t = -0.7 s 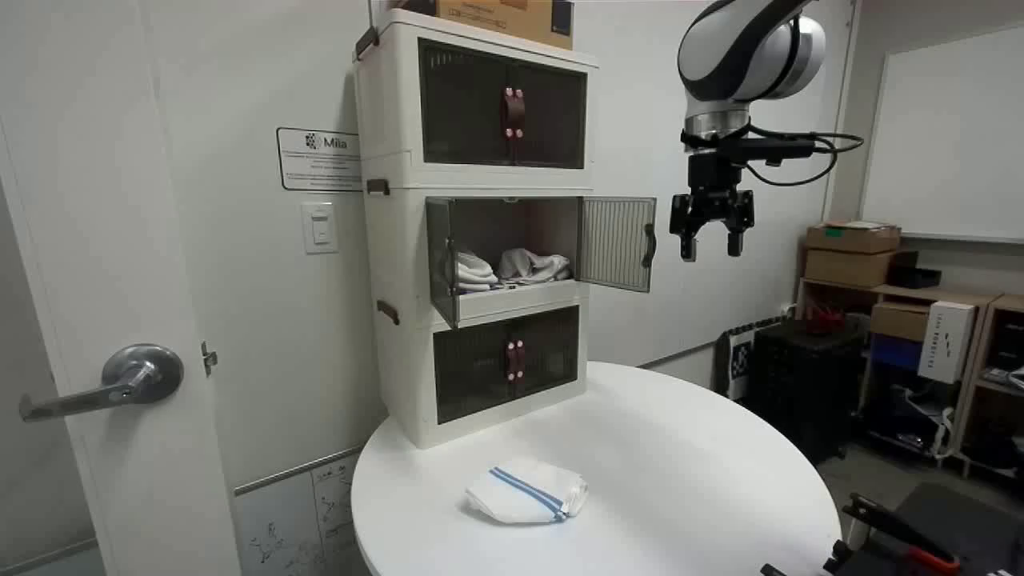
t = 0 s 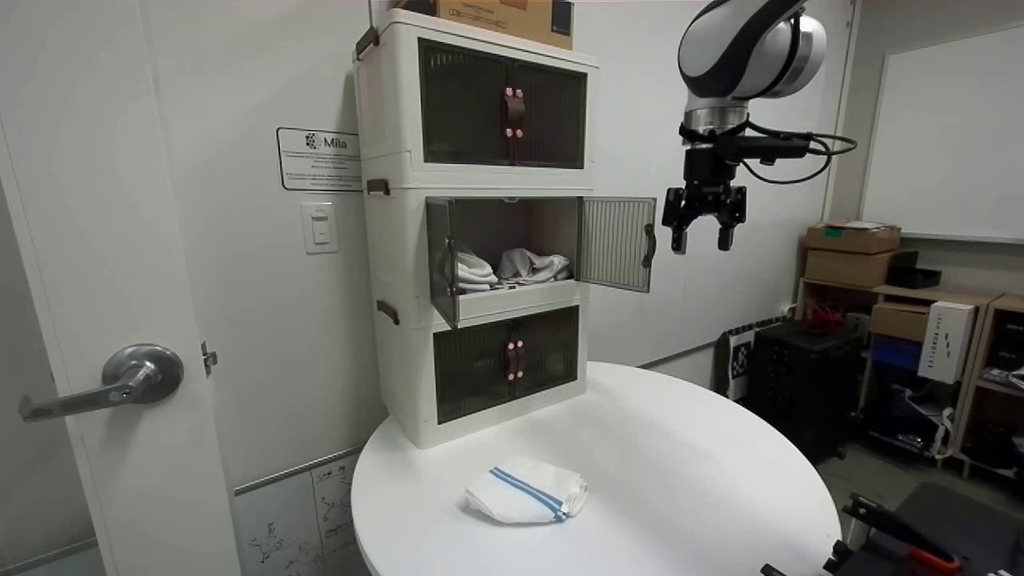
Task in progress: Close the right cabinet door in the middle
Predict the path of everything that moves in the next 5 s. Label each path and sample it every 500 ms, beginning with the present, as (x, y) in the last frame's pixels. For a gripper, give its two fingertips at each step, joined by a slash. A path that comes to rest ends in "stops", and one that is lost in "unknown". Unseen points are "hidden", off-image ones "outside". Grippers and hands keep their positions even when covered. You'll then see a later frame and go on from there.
translucent ribbed cabinet door: (618, 243) (618, 243) (618, 243) (618, 243) (617, 243) (615, 243) (607, 245) (595, 245) (584, 244) (574, 244) (565, 243)
gripper: (723, 250)/(682, 255) (699, 211)/(664, 213) (668, 197)/(641, 198) (667, 193)/(641, 196) (667, 190)/(643, 193) (646, 206)/(626, 205) (629, 214)/(610, 213) (608, 214)/(591, 211) (591, 214)/(577, 208) (575, 215)/(563, 207) (565, 211)/(553, 205)

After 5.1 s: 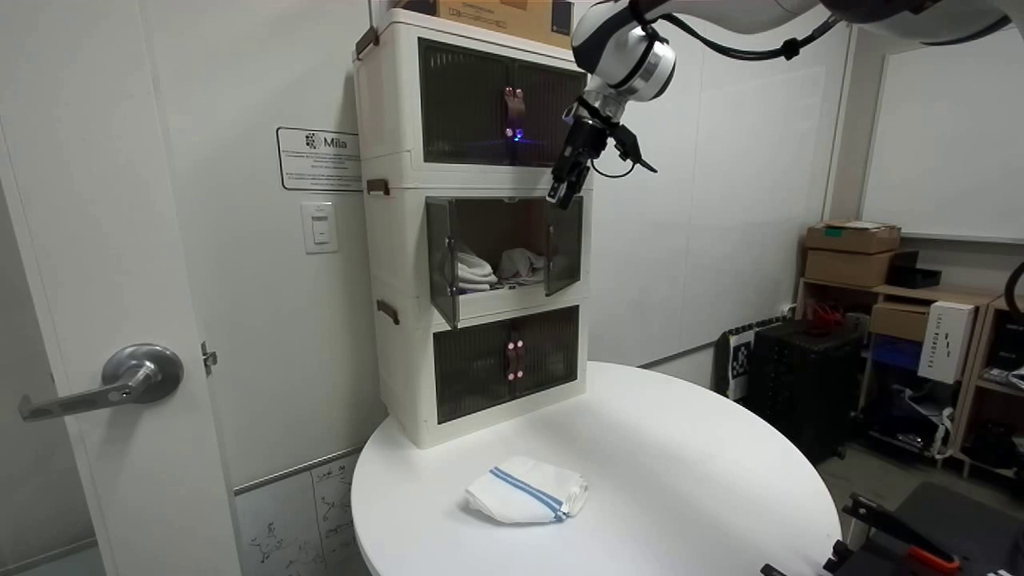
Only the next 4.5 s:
gripper: (564, 211)/(552, 205) (561, 212)/(548, 208) (555, 217)/(537, 217) (552, 218)/(529, 219) (553, 223)/(527, 225) (580, 212)/(554, 212) (603, 219)/(575, 214) (623, 231)/(592, 227) (642, 234)/(610, 233) (649, 235)/(616, 236)

